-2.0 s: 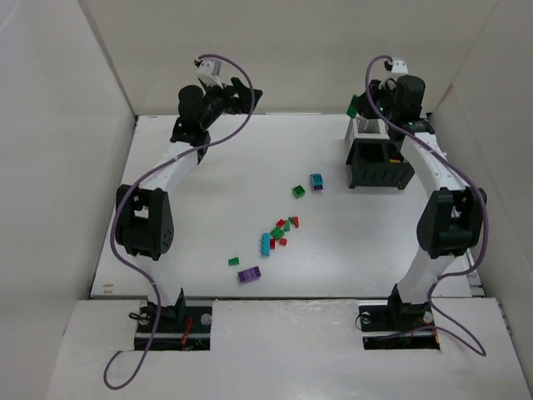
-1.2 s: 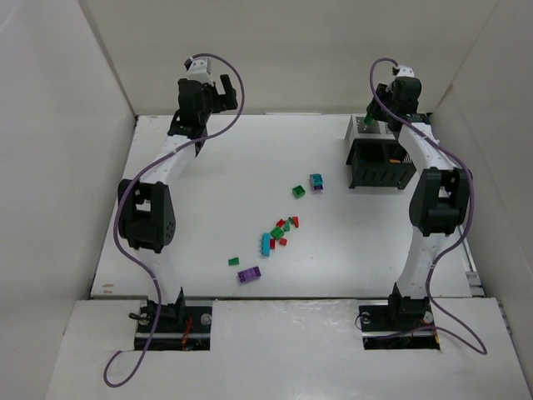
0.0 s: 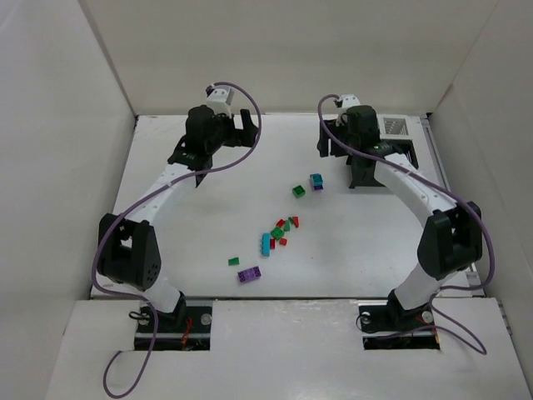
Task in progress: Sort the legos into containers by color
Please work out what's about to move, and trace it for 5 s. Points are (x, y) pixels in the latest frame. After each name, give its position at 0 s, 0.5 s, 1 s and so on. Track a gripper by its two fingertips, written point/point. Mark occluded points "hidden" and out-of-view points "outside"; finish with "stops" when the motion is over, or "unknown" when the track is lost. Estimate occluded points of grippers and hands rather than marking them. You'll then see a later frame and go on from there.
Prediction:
small teal brick: (316, 179) (316, 179) (316, 179) (315, 176) (304, 150) (295, 143) (289, 144) (291, 140) (316, 131) (350, 135) (362, 152)
purple piece with orange pattern: (317, 185) (317, 185) (317, 185) (315, 181) (301, 152) (290, 146) (284, 148) (281, 146) (271, 140) (267, 127) (266, 127)
robot's left gripper: (230, 124)/(257, 128) (227, 132)/(254, 136) (227, 132)/(254, 136) (230, 136)/(257, 140) (259, 138)/(276, 155) (274, 137)/(281, 159) (282, 136)/(284, 153) (283, 136)/(284, 143) (270, 130)/(272, 134) (261, 117)/(267, 119) (261, 118)/(267, 120)
robot's right gripper: (318, 146)/(337, 142) (305, 178)/(323, 175) (310, 180)/(322, 178) (313, 176)/(321, 176) (303, 141)/(307, 139) (296, 139)/(295, 136) (288, 145)/(287, 141) (286, 141)/(284, 136) (319, 127)/(319, 124) (350, 127)/(358, 129) (363, 148)/(373, 151)

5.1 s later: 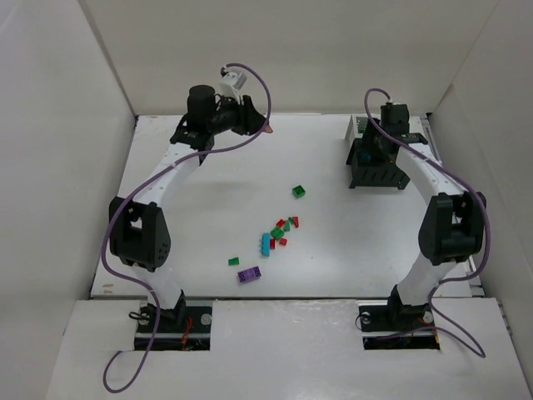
purple piece with orange pattern: (266, 127) (275, 127) (294, 129) (306, 130) (308, 128) (324, 122) hidden (391, 129) hidden hidden hidden
robot's left gripper: (261, 117)/(267, 120) (272, 117)/(277, 120) (300, 120)/(303, 125) (310, 122)/(312, 127) (310, 120)/(313, 127) (281, 113)/(296, 125) (253, 123)/(277, 130) (247, 134)/(273, 137) (251, 138)/(276, 144) (262, 167)/(286, 176) (266, 223)/(289, 228)
robot's right gripper: (362, 148)/(377, 153) (347, 139)/(363, 137) (313, 140)/(322, 128) (300, 141)/(307, 128) (302, 137)/(306, 129) (342, 122)/(349, 118) (380, 107)/(390, 108) (389, 122)/(403, 125) (384, 126)/(403, 130) (354, 140)/(375, 141) (350, 171)/(371, 172)

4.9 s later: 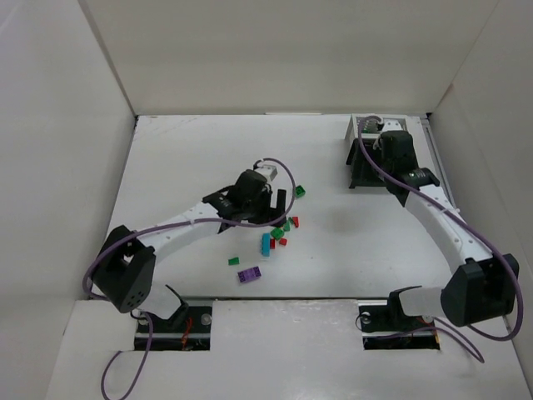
long teal brick: (266, 244) (266, 244) (266, 244) (264, 239) (273, 209) (285, 171) (292, 166) (294, 165) (296, 164) (301, 156) (342, 124)
robot's left gripper: (262, 215)/(285, 220) (260, 231)/(279, 231) (261, 235)/(273, 236) (260, 239)/(266, 240) (267, 200)/(272, 201) (283, 164)/(288, 166) (292, 157)/(296, 160) (293, 156)/(297, 159) (296, 159)/(300, 162) (284, 153)/(305, 167) (253, 152)/(282, 156)
robot's right gripper: (352, 168)/(373, 169) (344, 171)/(365, 171) (346, 171)/(367, 171) (348, 172)/(369, 173) (323, 181)/(339, 172) (296, 196)/(302, 174) (284, 186)/(287, 168) (288, 189)/(287, 168) (288, 177)/(288, 169) (288, 172)/(288, 165) (336, 124)/(340, 122)

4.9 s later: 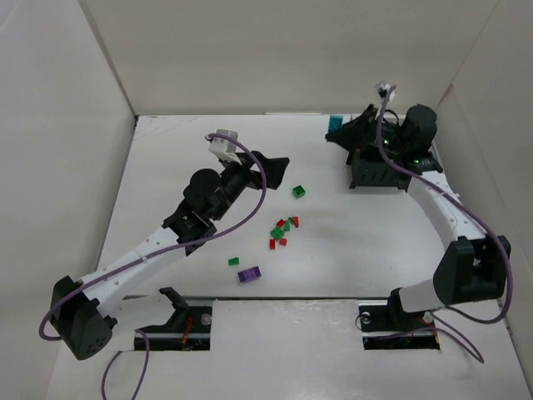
long teal brick: (335, 127) (377, 111) (373, 127) (370, 143) (366, 159) (366, 159) (366, 159) hidden (366, 159) stops
robot's left gripper: (259, 152)/(287, 157) (218, 147)/(248, 139) (198, 156)/(225, 143) (198, 165)/(224, 151) (197, 195)/(222, 179) (197, 197)/(222, 181) (198, 199)/(223, 184) (198, 199)/(224, 185) (199, 189)/(226, 175) (202, 180)/(229, 168) (198, 193)/(224, 179)
robot's right gripper: (326, 134)/(330, 131) (372, 119)/(379, 120) (374, 144)/(385, 146) (345, 142)/(363, 141) (292, 182)/(308, 175) (292, 188)/(307, 181) (293, 195)/(302, 190) (305, 175)/(314, 172) (360, 113)/(369, 113) (355, 123)/(374, 123) (270, 205)/(283, 194)

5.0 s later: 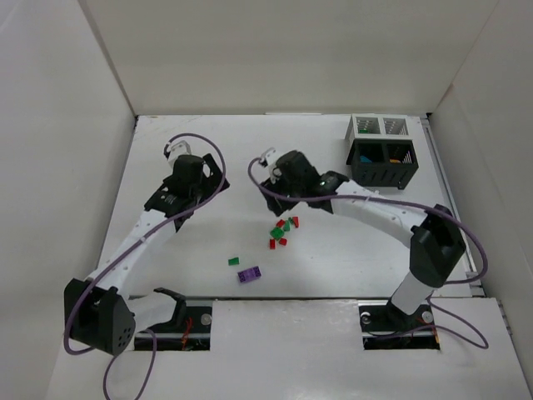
square green brick: (277, 233) (277, 233) (277, 233) hidden hidden hidden hidden hidden hidden (368, 127) (368, 127)
robot's left gripper: (198, 193)/(224, 179) (196, 210)/(221, 195) (195, 210)/(221, 195) (195, 210)/(221, 195) (195, 210)/(221, 195) (197, 207)/(224, 193) (204, 189)/(231, 178) (208, 186)/(235, 176) (212, 199)/(238, 189) (211, 210)/(237, 199) (210, 212)/(237, 201)
robot's right gripper: (270, 205)/(283, 195) (264, 233)/(277, 224) (267, 233)/(281, 225) (270, 239)/(282, 231) (272, 238)/(280, 233) (301, 164)/(310, 162) (361, 108)/(370, 108) (361, 118)/(379, 119) (286, 205)/(301, 197) (278, 240)/(289, 230) (280, 243)/(289, 235)

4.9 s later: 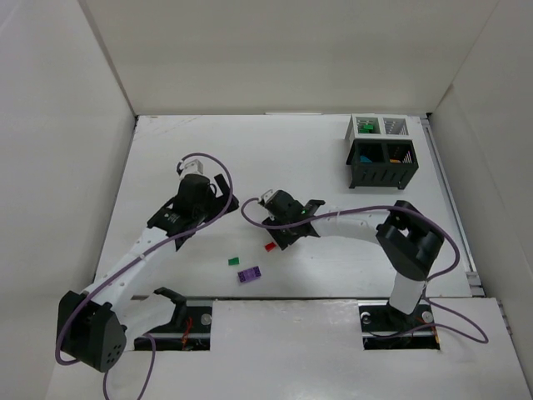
robot's left gripper: (210, 211)/(236, 200) (209, 213)/(236, 202) (211, 213)/(237, 202) (217, 194)/(244, 185) (211, 193)/(238, 183) (207, 189)/(234, 179) (194, 188)/(221, 175) (185, 173)/(211, 159) (173, 160)/(199, 147) (171, 143)/(197, 130) (168, 143)/(194, 129)
robot's right gripper: (280, 243)/(289, 235) (286, 240)/(289, 238) (316, 185)/(320, 183) (394, 139)/(399, 140) (405, 147)/(409, 147) (405, 145)/(409, 146) (405, 144)/(409, 145) (404, 126)/(408, 127) (400, 124)/(404, 125) (394, 117)/(408, 120) (389, 125)/(404, 128)

